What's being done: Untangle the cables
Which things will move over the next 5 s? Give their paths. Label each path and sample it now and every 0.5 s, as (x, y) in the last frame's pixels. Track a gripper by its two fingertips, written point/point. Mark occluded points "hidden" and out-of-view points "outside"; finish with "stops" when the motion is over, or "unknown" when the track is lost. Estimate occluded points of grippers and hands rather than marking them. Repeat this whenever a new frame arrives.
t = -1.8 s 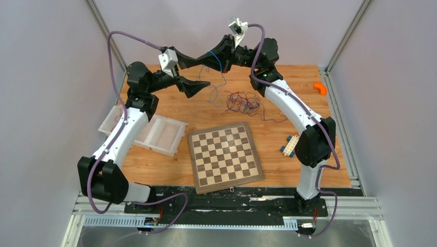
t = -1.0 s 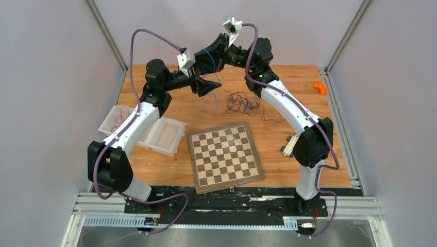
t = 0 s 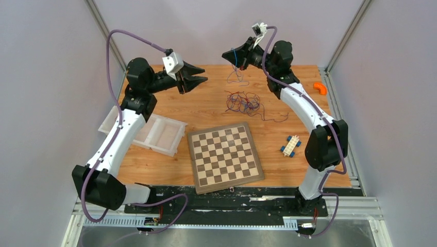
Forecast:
blue cable: (237, 72) (224, 76) (223, 75) (224, 80) (220, 81) (218, 83) (218, 82) (217, 83) (216, 84) (215, 85) (211, 86)
robot's left gripper: (205, 70)/(208, 78) (217, 71)/(222, 88) (217, 78)/(221, 95) (210, 72)/(216, 92) (217, 72)/(219, 90) (212, 81)/(214, 99) (207, 67)/(212, 83) (223, 81)/(222, 94) (223, 88)/(222, 92) (220, 92)/(220, 92) (211, 72)/(211, 72)
robot's right gripper: (222, 55)/(222, 55) (210, 54)/(210, 53) (206, 53)/(206, 53) (203, 59)/(204, 59) (199, 62)/(199, 62) (198, 62)/(197, 62) (197, 63)/(197, 62) (196, 62)/(196, 61) (195, 60)/(195, 59) (204, 58)/(204, 58) (211, 77)/(211, 77)

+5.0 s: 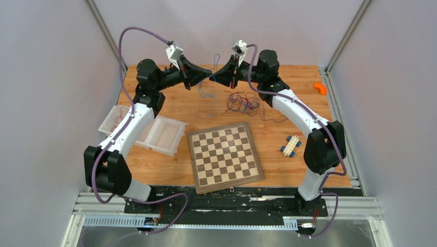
blue cable: (211, 86) (189, 76) (160, 112) (145, 118) (137, 110) (141, 116) (142, 127) (141, 130) stops
robot's left gripper: (211, 72)/(211, 72) (186, 66)/(186, 66) (146, 103)/(146, 103) (131, 93)/(131, 93) (137, 110)/(137, 110) (138, 98)/(138, 98) (145, 114)/(145, 114) (144, 131)/(144, 131) (135, 120)/(141, 124) (135, 91)/(150, 101) (153, 72)/(169, 79)
robot's right gripper: (210, 78)/(210, 78) (208, 96)/(211, 84) (219, 97)/(224, 86) (221, 97)/(226, 85) (222, 100)/(227, 89) (222, 100)/(227, 89) (224, 99)/(229, 88) (225, 99)/(229, 88) (226, 98)/(230, 88) (233, 94)/(241, 86) (245, 105)/(246, 103)

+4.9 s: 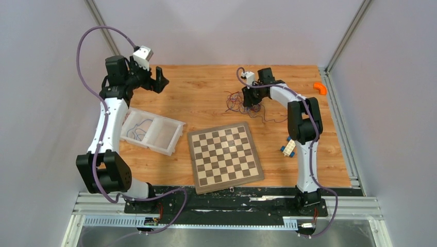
blue cable: (244, 104) (238, 103) (235, 102) (232, 100) (223, 89) (193, 64) (175, 85) (157, 109) (139, 109) (133, 116) (133, 119)
red cable: (242, 102) (237, 102) (234, 104) (231, 106) (230, 108) (234, 109) stops
robot's left gripper: (153, 73)/(169, 81) (180, 75)/(191, 87) (216, 86)/(220, 99) (221, 95)/(222, 97) (208, 77)/(208, 77) (180, 42)/(180, 42) (149, 40)/(149, 40) (142, 96)/(142, 96) (127, 97)/(127, 97) (119, 101)/(119, 101) (121, 107)/(121, 107)
robot's right gripper: (244, 106)/(247, 103) (236, 94)/(236, 93) (230, 91)/(230, 91) (229, 89)/(229, 88) (239, 100)/(240, 99) (251, 107)/(251, 107) (256, 109)/(256, 108) stops

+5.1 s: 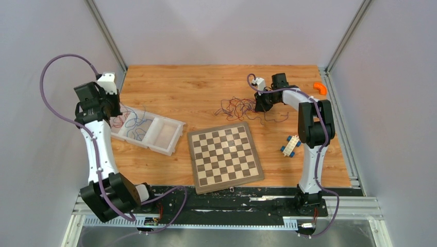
blue cable: (134, 118) (133, 127) (136, 130) stops
dark purple cable: (251, 111) (251, 111) (251, 111) (251, 111) (251, 109) (253, 110) (254, 110) (254, 110) (217, 70) (202, 66) (200, 64)
dark purple cable: (241, 108) (241, 108) (241, 108) (241, 106) (237, 103) (247, 105) (253, 106) (253, 106) (250, 107) stops
red cable: (236, 108) (236, 108) (236, 108) (237, 106) (234, 103) (245, 105) (253, 106) (253, 106) (253, 112) stops
robot's left gripper: (119, 107)/(119, 107) (123, 121)/(123, 121) (138, 128)/(138, 128) (132, 108)/(150, 109) (182, 86)/(193, 95) (219, 92)/(228, 96) (227, 95)/(236, 98) (231, 102)/(231, 102) (187, 30)/(187, 30) (151, 25)/(151, 25) (150, 19)/(150, 19)
robot's right gripper: (255, 110)/(255, 110) (255, 111)/(256, 111) (255, 111)/(256, 111) (250, 103)/(250, 103) (239, 93)/(239, 93) (252, 97)/(252, 96) (263, 96)/(263, 96) (263, 97)/(264, 96) (265, 114)/(265, 114) (267, 113)/(267, 113) (260, 116)/(267, 108)

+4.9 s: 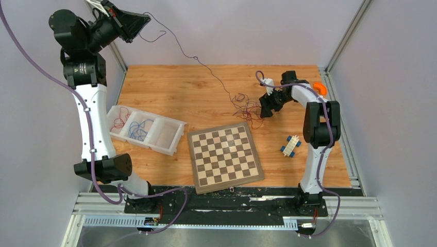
dark purple cable: (201, 63) (199, 69) (198, 64) (209, 51) (211, 44) (212, 71) (216, 80) (222, 82) (221, 77) (219, 70) (189, 47)
red cable: (251, 113) (246, 112) (245, 111) (244, 101) (243, 96) (238, 110) (237, 115) (237, 115) (241, 113) (245, 114) (247, 113)
robot's left gripper: (149, 16)/(149, 16) (159, 27)/(159, 27) (159, 26)/(159, 26) (176, 55)/(176, 55) (180, 61)/(180, 61) (197, 63)/(197, 63) (215, 71)/(216, 75) (222, 76)/(224, 81) (219, 69)/(219, 69) (217, 59)/(217, 59) (191, 42)/(191, 42)
robot's right gripper: (261, 117)/(268, 110) (227, 96)/(231, 81) (213, 78)/(213, 78) (219, 48)/(219, 47) (227, 48)/(227, 48) (215, 64)/(215, 64) (215, 66)/(215, 66) (215, 66)/(215, 66) (230, 74)/(233, 68) (223, 100)/(228, 92) (238, 103)/(239, 103)

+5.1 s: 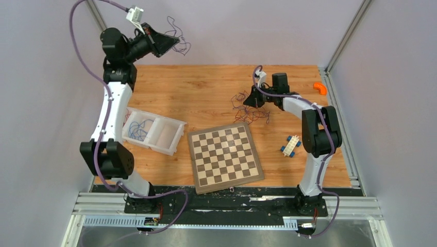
dark purple cable: (178, 38) (173, 100) (169, 129) (164, 136) (166, 135) stops
dark purple cable: (249, 108) (249, 108) (249, 108) (249, 108) (249, 109) (249, 109) (249, 109) (249, 109) (249, 109) (250, 96) (242, 49)
red cable: (248, 113) (248, 113) (248, 113) (248, 113) (246, 110) (241, 100) (236, 84) (256, 92) (257, 104) (252, 120) (250, 125)
robot's left gripper: (180, 39)/(180, 39) (173, 96)/(173, 96) (169, 136)/(169, 136) (157, 137)/(157, 137) (162, 128)/(171, 136) (175, 90)/(185, 105) (217, 89)/(224, 104) (225, 86)/(233, 89) (234, 102)/(241, 99) (244, 77)/(244, 77) (242, 39)/(242, 39)
robot's right gripper: (243, 103)/(243, 103) (242, 101)/(242, 101) (242, 102)/(242, 102) (242, 103)/(242, 103) (239, 100)/(240, 100) (228, 86)/(229, 85) (225, 55)/(225, 54) (257, 61)/(258, 60) (270, 77)/(271, 77) (269, 93)/(283, 87) (232, 74)/(239, 59)

